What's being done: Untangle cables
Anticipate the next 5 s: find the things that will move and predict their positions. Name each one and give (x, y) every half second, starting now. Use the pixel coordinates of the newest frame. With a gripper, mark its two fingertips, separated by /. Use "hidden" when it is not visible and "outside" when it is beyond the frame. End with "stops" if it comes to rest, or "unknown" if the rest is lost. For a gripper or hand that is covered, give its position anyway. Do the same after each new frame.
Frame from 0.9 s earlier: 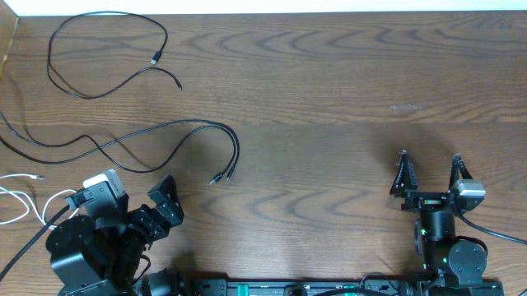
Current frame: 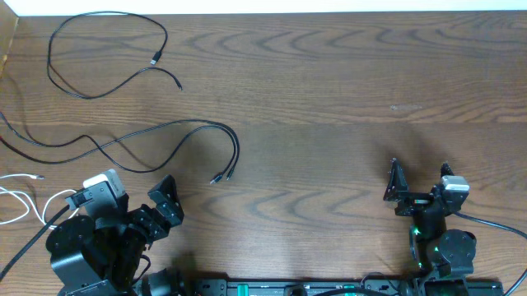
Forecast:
robot's left gripper: (128, 193)/(171, 178) (128, 193)/(171, 178) (128, 193)/(171, 178) (128, 193)/(171, 178) (128, 193)/(171, 178) (128, 193)/(171, 178) (128, 193)/(171, 178) (128, 193)/(171, 178) (128, 193)/(171, 178) (141, 190)/(186, 182) (156, 184)/(200, 181)

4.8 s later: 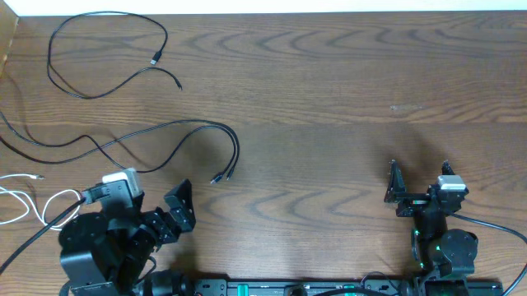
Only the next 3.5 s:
robot's left gripper: (144, 190)/(189, 183) (159, 167)/(204, 172) (155, 162)/(199, 164) (152, 168)/(194, 166) stops

